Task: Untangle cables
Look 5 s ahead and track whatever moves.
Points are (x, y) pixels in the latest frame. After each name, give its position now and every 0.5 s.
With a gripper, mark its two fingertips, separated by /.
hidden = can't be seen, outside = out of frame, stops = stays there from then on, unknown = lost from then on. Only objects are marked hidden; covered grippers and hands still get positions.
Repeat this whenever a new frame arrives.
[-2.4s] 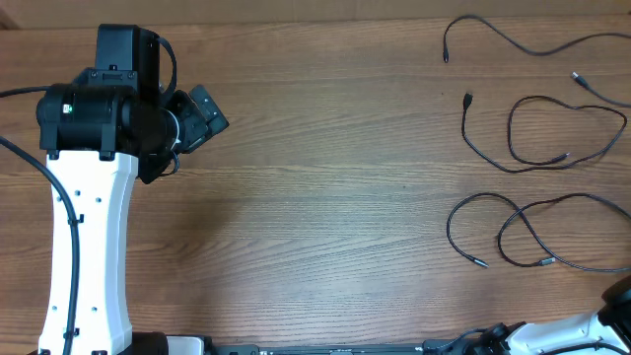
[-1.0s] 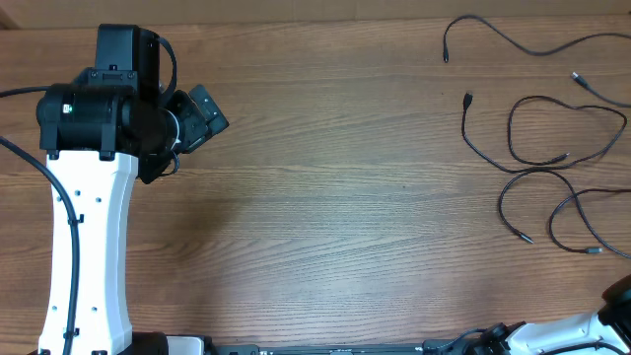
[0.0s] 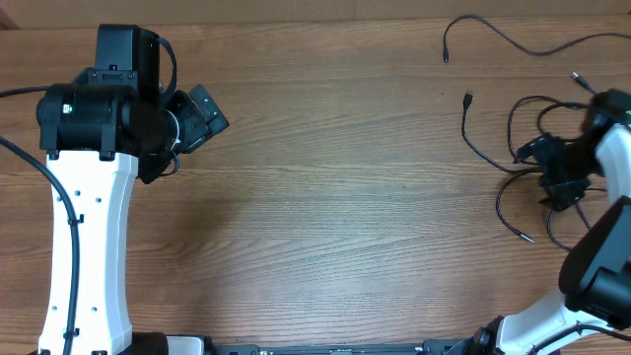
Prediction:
black cable with silver plugs: (578, 207) (578, 207) (578, 207) (578, 207) (577, 212) (575, 218) stops
robot's right gripper: (516, 167)/(542, 202) (503, 180)/(526, 204) (504, 191)/(518, 205) (494, 187)/(509, 201) (503, 201)/(503, 201) (499, 212)/(503, 215) (488, 197)/(525, 230) (500, 193)/(540, 229) (486, 222)/(527, 258) (491, 211)/(533, 244) (456, 184)/(501, 186)

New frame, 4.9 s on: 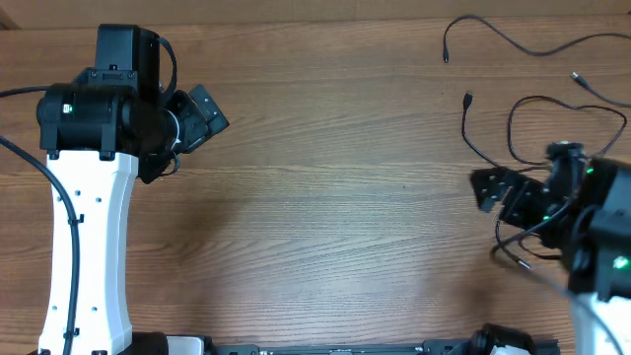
robot's right gripper: (472, 185)/(516, 198) (423, 215)/(469, 193) (436, 211)/(487, 193) (440, 210)/(491, 196) (451, 205)/(503, 198) stops

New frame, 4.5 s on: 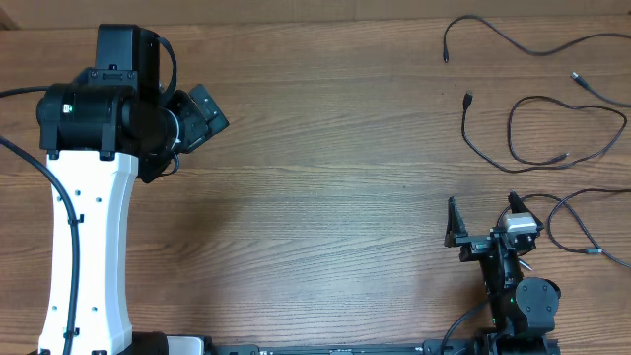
robot's left gripper: (171, 158)/(218, 122) (171, 158)/(218, 122) (154, 186)/(205, 149) (176, 172)/(230, 163) (184, 209)/(239, 216) (188, 207)/(241, 219) (188, 209)/(241, 219) (175, 204)/(229, 208) (161, 211)/(215, 205) stops

